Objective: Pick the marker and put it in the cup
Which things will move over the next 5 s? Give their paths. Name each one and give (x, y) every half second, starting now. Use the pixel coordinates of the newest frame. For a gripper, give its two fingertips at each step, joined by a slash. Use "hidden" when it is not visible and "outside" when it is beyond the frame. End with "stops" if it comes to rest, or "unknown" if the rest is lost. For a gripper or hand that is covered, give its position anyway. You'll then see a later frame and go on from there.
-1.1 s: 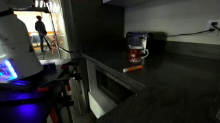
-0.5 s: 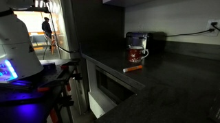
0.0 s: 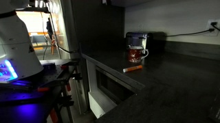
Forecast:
orange marker with white cap: (133, 69) (133, 69) (133, 69) (133, 69) (133, 69) (134, 67) (139, 61) (136, 51) (130, 38) (126, 31) (128, 32)
gripper: outside/(110, 5) (127, 30)/(116, 31) (134, 46)/(123, 44) (138, 60)/(127, 56) (145, 68)/(133, 63) (145, 71)/(138, 67) (146, 65)/(143, 64) (151, 34)/(148, 34) (137, 24)/(134, 22) (131, 27)/(129, 26) (132, 28)/(129, 26)

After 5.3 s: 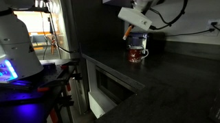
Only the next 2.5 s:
orange marker with white cap: (128, 32) (134, 38) (139, 44) (137, 48) (136, 52) (137, 52)
gripper: (133, 28)/(130, 27) (138, 33)/(136, 32) (143, 38)/(140, 37) (145, 41)/(142, 41) (148, 39)/(139, 36) (143, 36)/(131, 30)

